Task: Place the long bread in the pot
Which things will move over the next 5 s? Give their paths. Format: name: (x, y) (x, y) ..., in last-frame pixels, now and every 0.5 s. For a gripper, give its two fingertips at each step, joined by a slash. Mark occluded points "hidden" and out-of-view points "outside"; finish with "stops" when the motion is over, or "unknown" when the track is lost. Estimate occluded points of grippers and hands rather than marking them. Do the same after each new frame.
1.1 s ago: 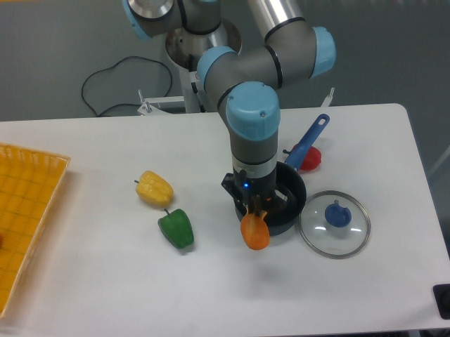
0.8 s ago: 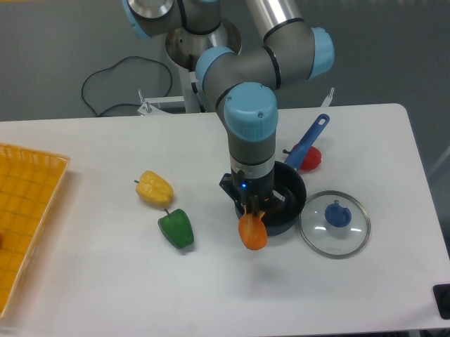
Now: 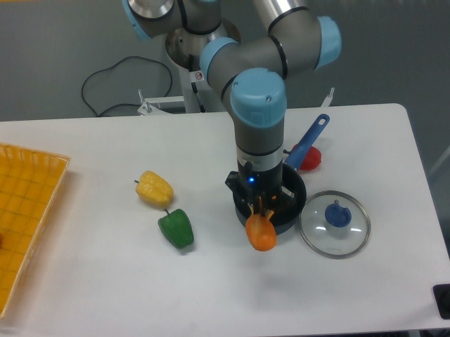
long orange bread: (260, 227) (273, 237) (277, 244) (278, 249) (276, 249) (273, 247) (269, 244) (269, 244) (269, 245) (269, 243) (269, 239)
gripper: (261, 215)/(258, 214) (278, 226)/(274, 225) (278, 230)/(274, 229) (280, 238)/(275, 237) (279, 239)/(274, 237) (278, 237)/(270, 234) (274, 234)/(266, 231) (273, 235)/(265, 232) (275, 238)/(267, 234) (275, 235)/(266, 231) (290, 238)/(254, 221)

